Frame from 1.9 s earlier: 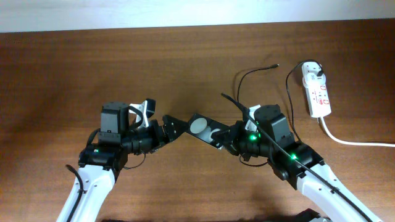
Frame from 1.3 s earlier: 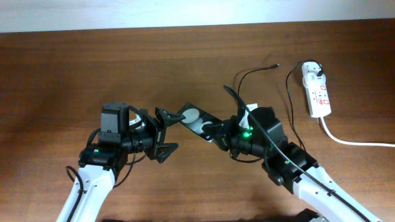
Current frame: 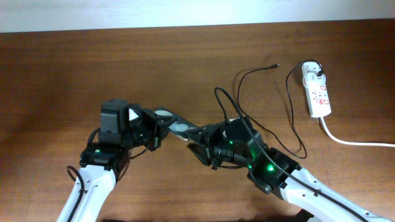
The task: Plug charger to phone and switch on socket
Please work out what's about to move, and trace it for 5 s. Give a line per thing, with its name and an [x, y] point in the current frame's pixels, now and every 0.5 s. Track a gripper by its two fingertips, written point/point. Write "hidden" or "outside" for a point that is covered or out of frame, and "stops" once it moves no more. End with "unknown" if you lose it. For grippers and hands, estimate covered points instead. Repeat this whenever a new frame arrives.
black Galaxy phone: [174, 125] [171, 137] [181, 138] [188, 122] [193, 115] [193, 121] [192, 126] [195, 113] [199, 118] stops
robot's left gripper: [174, 120]/[174, 120] [174, 135]/[174, 134] [184, 133]/[184, 133] [189, 121]/[189, 121] [196, 109]/[196, 109] [196, 123]/[196, 123] [195, 123]/[195, 123] [202, 110]/[202, 110] [203, 115]/[203, 115] stops
robot's right gripper: [185, 134]/[188, 145] [219, 151]/[234, 172] [230, 159]/[249, 182] [230, 158]/[250, 182] [230, 158]/[250, 182] [230, 158]/[250, 182] [230, 158]/[250, 182] [230, 158]/[250, 182] [230, 158]/[250, 182] [229, 157]/[249, 181] [214, 133]/[229, 156]

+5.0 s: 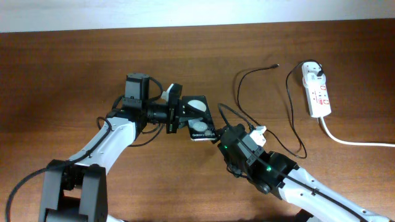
black Galaxy phone: [199, 118] [199, 118] [199, 117] [199, 117] [199, 117] [199, 116] [200, 92] [200, 91] [200, 93] stops
black charger cable: [276, 110] [276, 110] [276, 110] [277, 112] [282, 124] [289, 126] [280, 142] [272, 141] stops
robot's left gripper: [204, 116]/[204, 116] [204, 115]/[204, 115] [203, 114]/[204, 114] [203, 114]/[204, 114] [203, 114]/[203, 114] [203, 113]/[203, 113] [205, 87]/[205, 87] [205, 87]/[205, 87] [205, 91]/[205, 91] stops
robot's right gripper: [214, 133]/[229, 156] [235, 108]/[259, 127] [245, 60]/[264, 76] [257, 70]/[258, 71] [222, 98]/[240, 100] [250, 103]/[250, 103] [225, 158]/[226, 158] [219, 146]/[220, 146] [219, 146]/[220, 145] [217, 146]/[217, 146] [216, 154]/[216, 154]

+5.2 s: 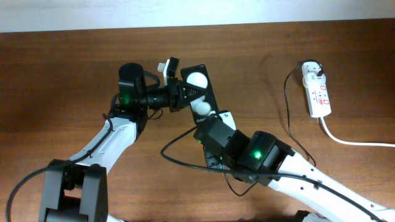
robot's left gripper: [205, 92]/[205, 92] [206, 93]/[206, 93] [206, 93]/[206, 93] [206, 93]/[206, 93] [205, 93]/[206, 93] [204, 92]/[204, 92] [203, 92]/[203, 92] [204, 95]/[204, 95] [207, 100]/[207, 100] [207, 96]/[207, 96] [204, 93]/[204, 93]
robot's right gripper: [216, 151]/[217, 151] [214, 148]/[215, 148] [216, 148]/[216, 148] [215, 149]/[215, 149] [214, 147]/[215, 147] [212, 144]/[212, 143] [209, 145]/[210, 145] [210, 147]/[211, 147] [206, 144]/[213, 142] [204, 142]/[211, 140] [205, 139]/[205, 139]

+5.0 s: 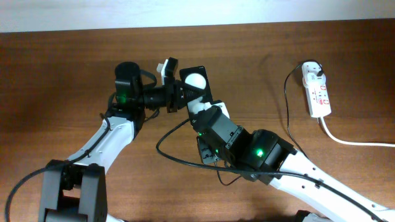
black Galaxy phone: [197, 95] [198, 96] [215, 101] [218, 91] [211, 99] stops
robot's left gripper: [204, 93]/[204, 93] [204, 94]/[204, 94] [221, 97]/[221, 97] [224, 84]/[224, 84] [213, 98]/[216, 97] [192, 97]/[214, 92] [130, 94]/[163, 91] [81, 133]/[115, 119] [75, 158]/[111, 146] [83, 206]/[122, 200] [83, 209]/[123, 205]
robot's right gripper: [206, 139]/[206, 139] [200, 140]/[206, 138] [244, 170]/[278, 156] [248, 173]/[282, 159] [248, 173]/[282, 158] [248, 173]/[282, 158] [248, 173]/[282, 158] [248, 173]/[282, 158] [248, 173]/[282, 158] [247, 152]/[273, 149] [348, 123]/[348, 123]

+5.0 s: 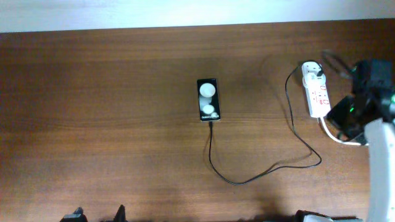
robot's left gripper: [83, 208]/[123, 205] [82, 214]/[122, 211] [45, 221]/[88, 204] outside/[87, 204] outside/[87, 204] [37, 204]/[80, 186] [76, 141]/[109, 131] [88, 148]/[119, 137] stops
robot's right gripper: [345, 127]/[345, 127] [348, 89]/[349, 89] [334, 83]/[334, 83] [326, 82]/[326, 83] [321, 88]/[321, 88] [364, 88]/[364, 88] [373, 133]/[373, 133] [353, 137]/[389, 168] [339, 128]/[376, 149] [282, 130]/[311, 130] [284, 131]/[312, 134]

